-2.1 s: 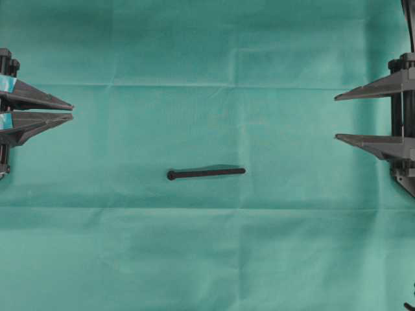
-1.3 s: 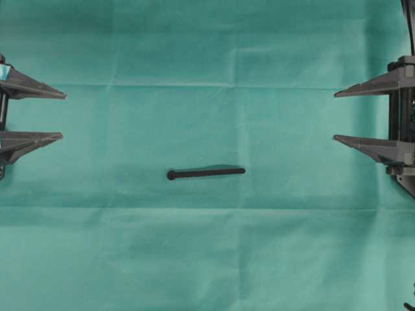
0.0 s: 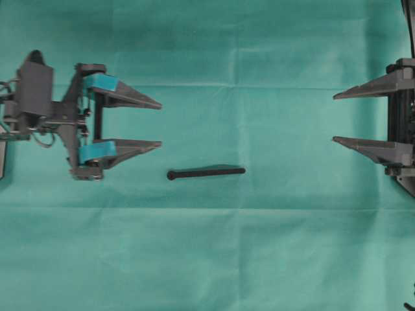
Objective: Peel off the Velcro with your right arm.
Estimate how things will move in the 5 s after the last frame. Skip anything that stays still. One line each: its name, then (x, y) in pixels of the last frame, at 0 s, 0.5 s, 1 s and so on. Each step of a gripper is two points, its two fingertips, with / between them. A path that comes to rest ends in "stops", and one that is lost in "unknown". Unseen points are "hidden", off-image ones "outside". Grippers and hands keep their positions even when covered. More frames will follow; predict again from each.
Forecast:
robot's left gripper: (163, 105)/(161, 150) (188, 110)/(188, 152) (181, 121)/(181, 161) (198, 132)/(199, 169) (206, 144)/(207, 178) (212, 156)/(212, 189) (212, 158)/(212, 190) (212, 173)/(212, 189) (211, 179)/(211, 184) (218, 177)/(217, 182) (212, 175)/(211, 181)

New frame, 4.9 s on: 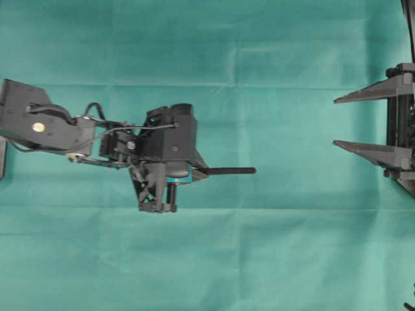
black Velcro strap: (207, 171) (194, 164) (195, 152) (190, 137) (187, 135) (186, 135) stops
robot's left gripper: (214, 177)/(214, 183) (197, 168)/(197, 175) (201, 155)/(202, 161) (192, 138)/(192, 143) (188, 137)/(189, 142) stops
robot's right gripper: (344, 142)/(343, 108) (335, 145)/(334, 110) (297, 153)/(296, 119) (265, 150)/(265, 119) (246, 133)/(247, 102) (238, 131)/(239, 101) (234, 127)/(234, 106) (229, 127)/(229, 107) (228, 123)/(228, 108) (226, 113)/(226, 111) (225, 111)/(225, 111)

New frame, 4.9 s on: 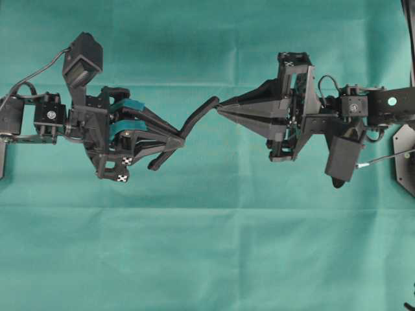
black Velcro strap: (184, 133) (184, 133) (185, 134) (188, 134) (194, 133) (198, 129) (195, 120) stops
robot's left gripper: (186, 135)/(187, 140) (186, 135)/(187, 140) (186, 136)/(187, 141) (187, 136)/(187, 140) (189, 134)/(189, 138) (198, 127)/(198, 132) (195, 114)/(195, 119) (198, 116)/(198, 121) stops
robot's right gripper: (225, 111)/(225, 111) (225, 112)/(225, 112) (223, 127)/(223, 127) (222, 139)/(222, 139) (221, 145)/(221, 145) (221, 146)/(221, 146) (221, 147)/(221, 147) (212, 143)/(212, 143) (203, 141)/(203, 141) (195, 140)/(195, 140) (194, 141)/(194, 141)

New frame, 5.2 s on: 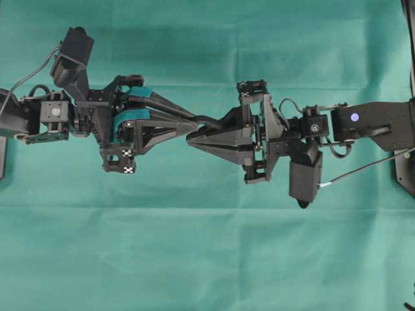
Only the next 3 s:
black Velcro strap: (195, 121) (196, 120) (197, 118) (196, 118) (189, 117) (181, 116) (173, 116)
robot's left gripper: (198, 116)/(198, 121) (198, 116)/(198, 121) (198, 116)/(198, 121) (196, 116)/(196, 121) (190, 115)/(190, 120) (180, 114)/(180, 119) (174, 114)/(173, 118)
robot's right gripper: (194, 141)/(194, 141) (199, 143)/(199, 142) (202, 151)/(200, 141) (222, 157)/(221, 147) (238, 157)/(237, 147) (258, 151)/(258, 141) (260, 148)/(260, 137)

